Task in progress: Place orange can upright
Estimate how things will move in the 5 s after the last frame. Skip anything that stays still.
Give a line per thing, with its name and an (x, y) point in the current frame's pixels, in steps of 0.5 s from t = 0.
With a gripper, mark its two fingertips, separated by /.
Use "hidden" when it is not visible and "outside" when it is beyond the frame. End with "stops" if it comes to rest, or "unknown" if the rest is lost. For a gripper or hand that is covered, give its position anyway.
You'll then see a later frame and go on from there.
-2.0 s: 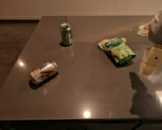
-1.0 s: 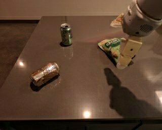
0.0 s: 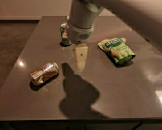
orange can: (44, 74) (44, 73) (44, 74) (44, 73) (44, 73) (46, 70) (48, 67) (56, 55) (64, 43) (68, 39) (71, 37)
robot gripper: (80, 71)/(63, 36) (73, 75)/(53, 44) (67, 80)/(46, 53) (64, 83)/(43, 56) (59, 84)/(39, 58) (58, 77)/(44, 58) (57, 71)/(49, 58) (64, 58)/(56, 45) (71, 46)/(62, 32) (75, 41)/(66, 28) (78, 38)/(69, 25)

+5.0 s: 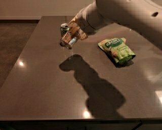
orange can: (71, 37) (71, 35) (71, 34) (72, 38) (72, 41) (67, 43) (63, 44) (66, 47) (69, 50) (72, 53) (72, 54)
robot gripper: (78, 38)/(69, 25) (79, 36)/(69, 24) (79, 34)/(70, 23) (79, 35)/(69, 27) (77, 36)/(65, 34) (73, 36)/(60, 37) (70, 36)/(54, 41) (72, 39)/(57, 45) (76, 42)/(61, 48) (79, 45)/(64, 50) (79, 46)/(64, 52)

